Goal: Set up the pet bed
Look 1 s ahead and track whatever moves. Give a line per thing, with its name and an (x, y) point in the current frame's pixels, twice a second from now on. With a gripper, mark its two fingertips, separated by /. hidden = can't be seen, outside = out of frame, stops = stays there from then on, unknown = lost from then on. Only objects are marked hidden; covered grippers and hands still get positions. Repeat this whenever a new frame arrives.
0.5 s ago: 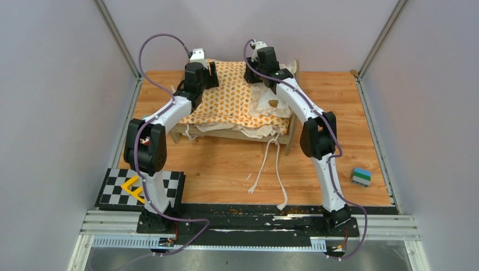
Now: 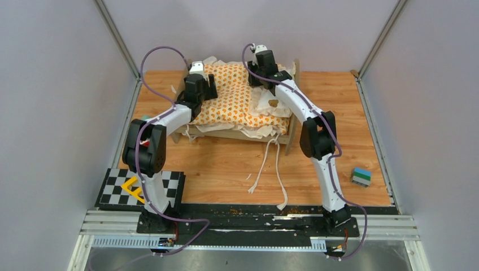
robot's left gripper: (199, 89)/(213, 88) (180, 72)/(201, 69) (166, 133)/(188, 130)
robot's right gripper: (252, 79)/(256, 78) (250, 60)/(260, 57) (284, 125)/(307, 123)

